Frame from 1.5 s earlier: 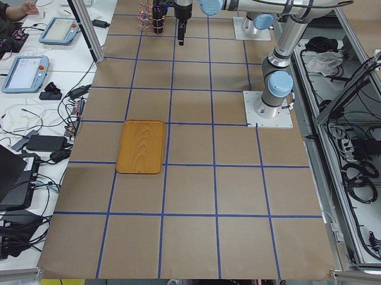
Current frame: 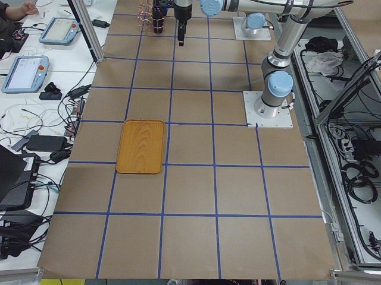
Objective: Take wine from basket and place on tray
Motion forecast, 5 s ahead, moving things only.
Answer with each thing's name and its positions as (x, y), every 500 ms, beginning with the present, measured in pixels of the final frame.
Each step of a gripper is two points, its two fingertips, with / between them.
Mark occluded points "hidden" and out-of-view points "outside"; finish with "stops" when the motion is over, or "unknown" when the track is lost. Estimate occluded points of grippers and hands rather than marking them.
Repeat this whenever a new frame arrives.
robot's left gripper: (181, 46)/(183, 35) (181, 46)/(183, 35) (182, 47)/(184, 35) (182, 47)/(184, 36) (182, 47)/(183, 35) (182, 47)/(183, 36) (180, 48)/(182, 36) (177, 52)/(178, 40) (174, 64)/(173, 50) (174, 72)/(172, 57) (174, 72)/(172, 57)
robot's right gripper: outside outside outside outside outside outside outside outside (178, 13)/(180, 10) (175, 30)/(176, 27) (177, 44)/(178, 41)

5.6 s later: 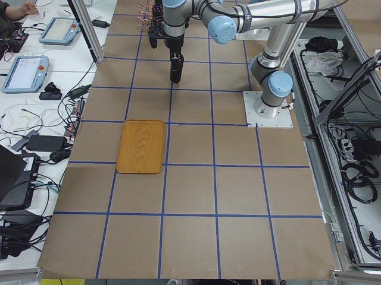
robot's left gripper: (174, 73)/(173, 58) (175, 73)/(173, 58) (175, 73)/(173, 58) (174, 72)/(173, 57) (171, 66)/(171, 51) (169, 56)/(171, 43) (172, 51)/(175, 39) (174, 58)/(177, 46) (175, 62)/(178, 53) (176, 62)/(177, 55) (176, 61)/(177, 56)
robot's right gripper: (177, 50)/(179, 46) (177, 51)/(178, 48) (178, 54)/(181, 48) (179, 48)/(183, 41) (179, 32)/(184, 25) (184, 8)/outside outside outside outside outside outside

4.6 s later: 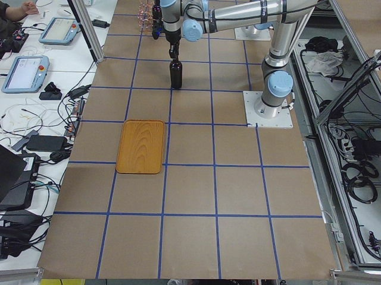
dark wine bottle: (176, 72) (174, 71) (168, 76) (155, 92) (142, 109) (139, 124) (137, 132) stops
robot's left gripper: (175, 62)/(177, 55) (175, 60)/(176, 56) (168, 56)/(169, 52) (153, 69)/(155, 65) (142, 96)/(144, 91) (137, 117)/(140, 112) (137, 123)/(139, 117) (136, 123)/(141, 113) (143, 101)/(149, 86) (158, 61)/(161, 49) (169, 42)/(172, 31)

